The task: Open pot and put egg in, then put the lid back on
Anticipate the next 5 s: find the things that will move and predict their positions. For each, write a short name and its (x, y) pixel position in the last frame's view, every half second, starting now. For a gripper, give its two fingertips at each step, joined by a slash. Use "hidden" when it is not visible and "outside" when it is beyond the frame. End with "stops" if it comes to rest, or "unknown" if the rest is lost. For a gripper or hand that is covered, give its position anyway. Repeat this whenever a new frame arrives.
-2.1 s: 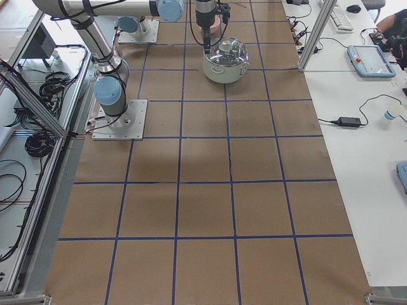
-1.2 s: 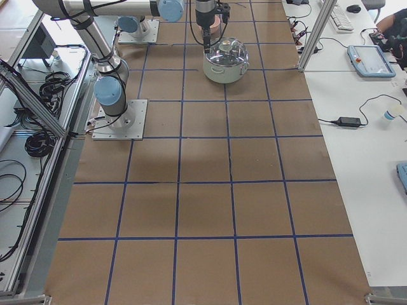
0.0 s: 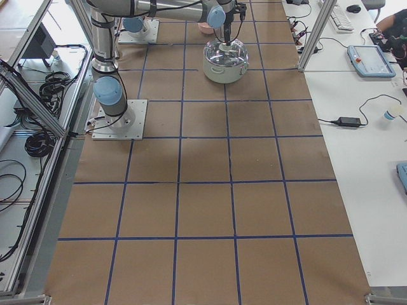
robot's left gripper: outside/(206, 4) (210, 2)/(205, 9) (212, 8)/(205, 14) (213, 11)/(205, 16) (213, 12)/(205, 17) (211, 14)/(204, 20) (211, 15)/(203, 21) (212, 17)/(203, 22) (213, 19)/(203, 23) stops
robot's right gripper: (229, 33)/(228, 45) (229, 37)/(228, 48) (228, 40)/(227, 50) (227, 43)/(226, 51) (227, 43)/(226, 49) (227, 42)/(226, 49) (227, 42)/(226, 48) (228, 41)/(227, 47) (229, 39)/(228, 46) stops

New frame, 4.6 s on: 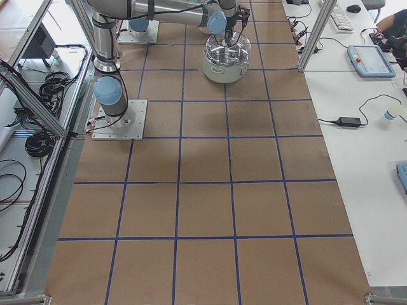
glass pot lid: (228, 46) (229, 46) (229, 46) (230, 47) (231, 49) (232, 52) (232, 55) (230, 57) (228, 58) (226, 56) (223, 53)
robot's right gripper: (231, 38)/(229, 45) (230, 37)/(228, 44) (231, 37)/(229, 45) (233, 38)/(231, 46) (235, 38)/(231, 46) (235, 42)/(231, 50) (236, 44)/(232, 52) (234, 49)/(231, 58) (233, 48)/(230, 57) (230, 44)/(226, 53) (228, 42)/(224, 51)

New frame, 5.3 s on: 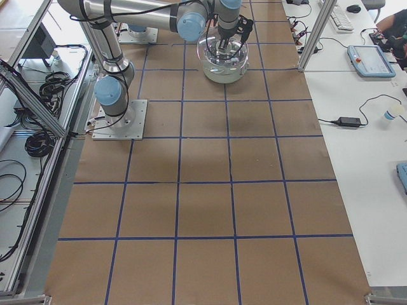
robot's left gripper: (213, 27)/(205, 29) (212, 27)/(206, 29) (212, 27)/(206, 29) (212, 26)/(207, 28) (212, 21)/(206, 23) (212, 14)/(207, 16) (219, 14)/(215, 17) (222, 21)/(219, 25) (227, 34)/(225, 38) (231, 42)/(229, 46) (235, 46)/(233, 50)

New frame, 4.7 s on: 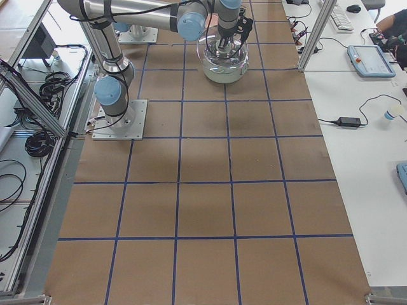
glass pot lid: (221, 52) (221, 52) (221, 52) (221, 52) (219, 50) (217, 49) (220, 43) (223, 39) (225, 42) (227, 44) (228, 47)
robot's left gripper: (232, 43)/(230, 47) (236, 49)/(234, 52) (238, 53)/(236, 56) (239, 53)/(237, 56) (240, 43)/(237, 50) (236, 18)/(234, 25) outside/(219, 2) outside outside outside outside
robot's right gripper: (227, 40)/(224, 50) (227, 41)/(224, 50) (227, 41)/(224, 50) (226, 44)/(223, 53) (225, 45)/(222, 54) (222, 41)/(219, 50) (221, 36)/(218, 45) (228, 27)/(224, 35) (229, 29)/(226, 37) (230, 34)/(228, 42) (232, 39)/(229, 47)

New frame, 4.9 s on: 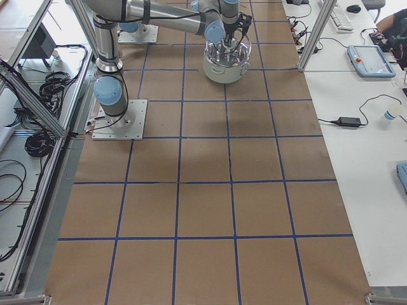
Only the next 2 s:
robot's right gripper: (232, 38)/(229, 46) (232, 40)/(229, 47) (231, 40)/(228, 48) (230, 40)/(226, 51) (230, 41)/(227, 54)

